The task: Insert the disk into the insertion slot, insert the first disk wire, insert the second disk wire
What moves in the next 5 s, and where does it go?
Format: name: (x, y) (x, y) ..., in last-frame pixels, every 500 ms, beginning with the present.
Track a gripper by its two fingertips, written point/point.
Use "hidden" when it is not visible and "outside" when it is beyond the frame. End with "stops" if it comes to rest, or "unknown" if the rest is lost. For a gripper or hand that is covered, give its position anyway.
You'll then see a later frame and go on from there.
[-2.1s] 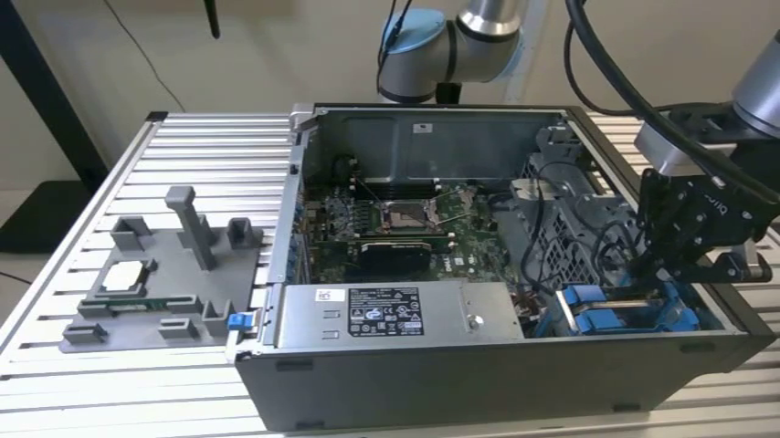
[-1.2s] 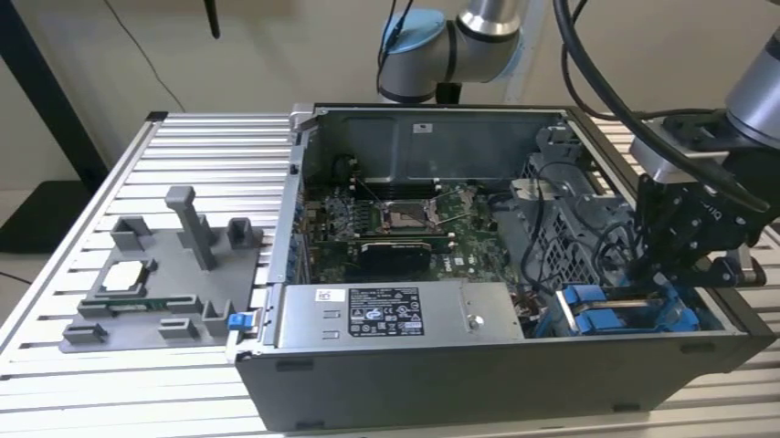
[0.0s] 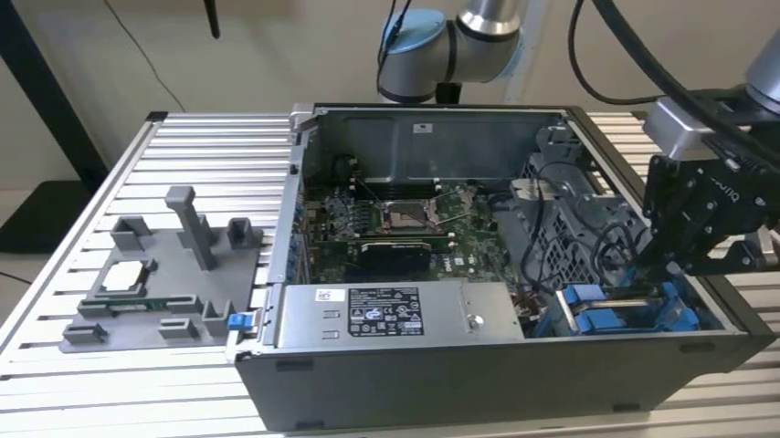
gripper: (634, 232)/(685, 304) (640, 224)/(692, 296) (642, 221)/(695, 293) (642, 220)/(696, 292) (643, 219)/(697, 291) (645, 219)/(699, 291) (648, 218)/(702, 290) stops

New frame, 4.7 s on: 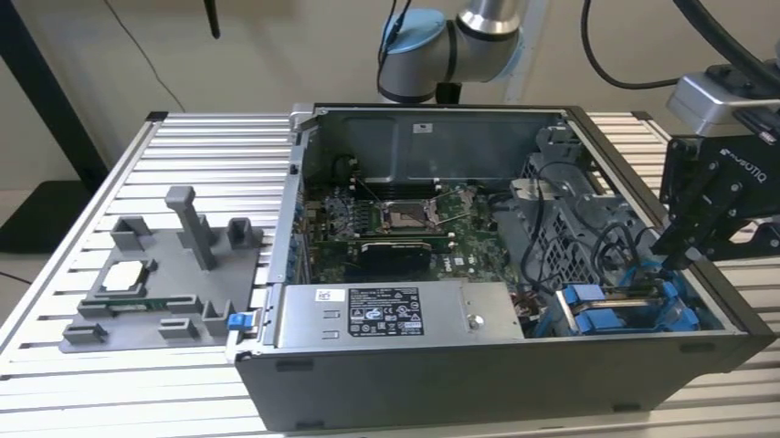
gripper: (651, 218)/(706, 290) (651, 217)/(706, 288) (652, 212)/(707, 283) (651, 209)/(706, 279) (652, 203)/(708, 273) (650, 200)/(706, 270) (654, 200)/(710, 269) (653, 201)/(711, 270) (651, 201)/(710, 269) (653, 202)/(713, 269) (658, 201)/(718, 269)

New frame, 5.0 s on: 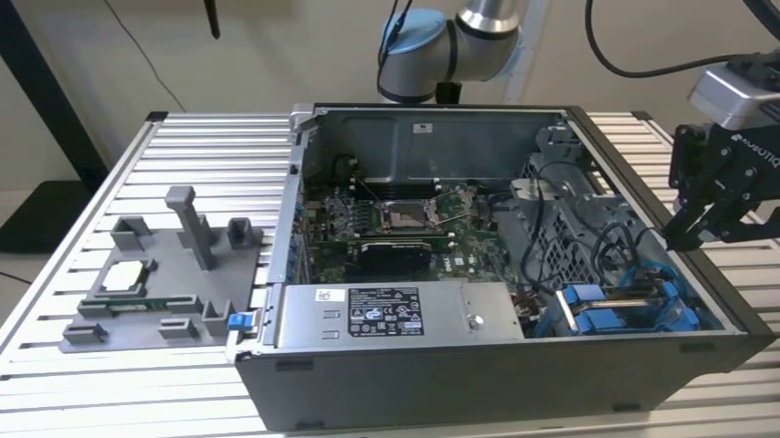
gripper: (658, 201)/(718, 269) (660, 201)/(721, 269) (660, 202)/(721, 269) (659, 202)/(720, 270) (659, 202)/(720, 270) (659, 202)/(720, 270) (659, 203)/(720, 270) (679, 243)/(679, 243) stops

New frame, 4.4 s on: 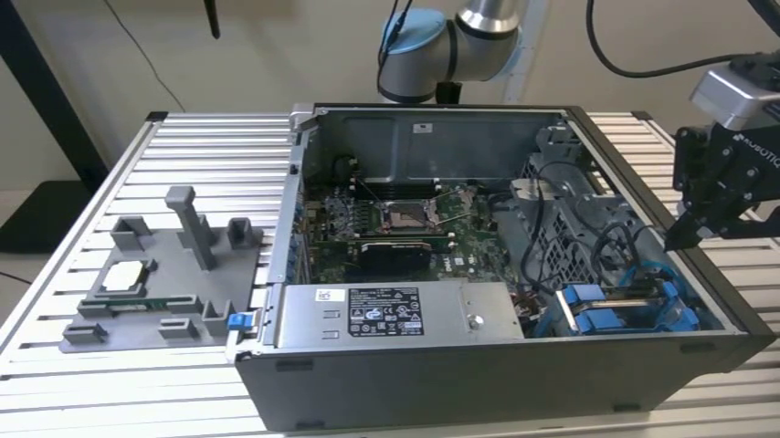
gripper: (680, 242)/(680, 242) (681, 241)/(681, 241) (680, 240)/(680, 240) (680, 240)/(680, 240) (680, 240)/(680, 240) (679, 237)/(679, 237) (667, 233)/(667, 233) (652, 227)/(652, 227) (636, 225)/(636, 225) (631, 228)/(631, 228) (633, 232)/(633, 232)

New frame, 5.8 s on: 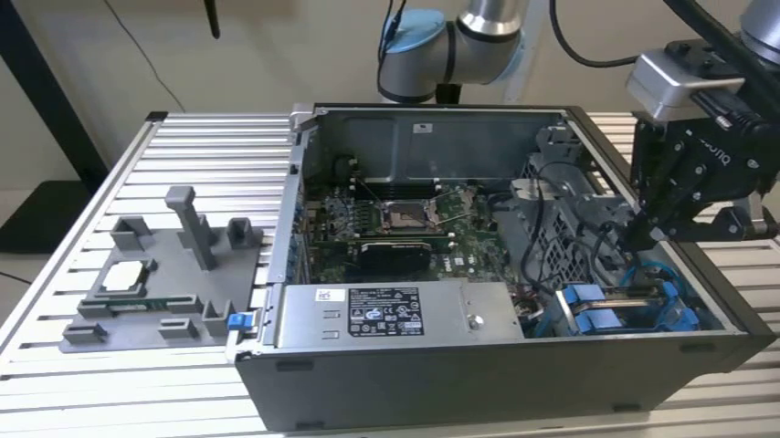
gripper: (636, 242)/(636, 242) (636, 244)/(636, 244) (636, 244)/(636, 244) (636, 246)/(636, 246) (632, 252)/(632, 252) (630, 258)/(630, 258) (631, 265)/(631, 265) (632, 272)/(632, 272) stops

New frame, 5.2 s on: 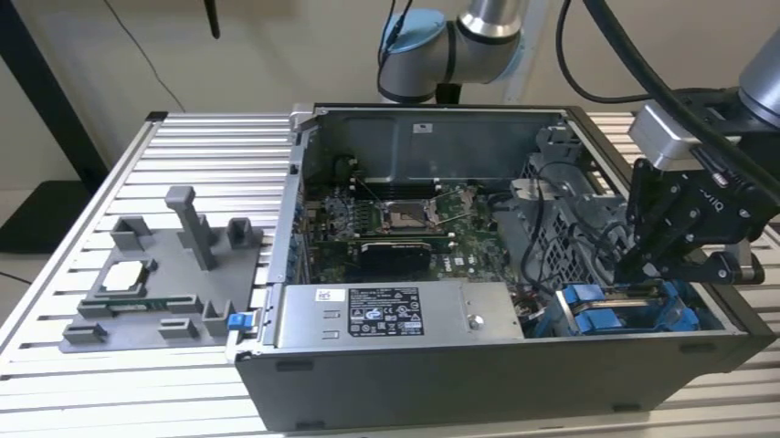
gripper: (630, 275)/(630, 275) (631, 278)/(631, 278) (633, 280)/(633, 280) (631, 280)/(631, 280) (633, 280)/(633, 280) (633, 281)/(633, 281) (633, 281)/(633, 281) (633, 282)/(633, 282) (619, 250)/(656, 313) (616, 238)/(658, 313) (619, 229)/(660, 304)

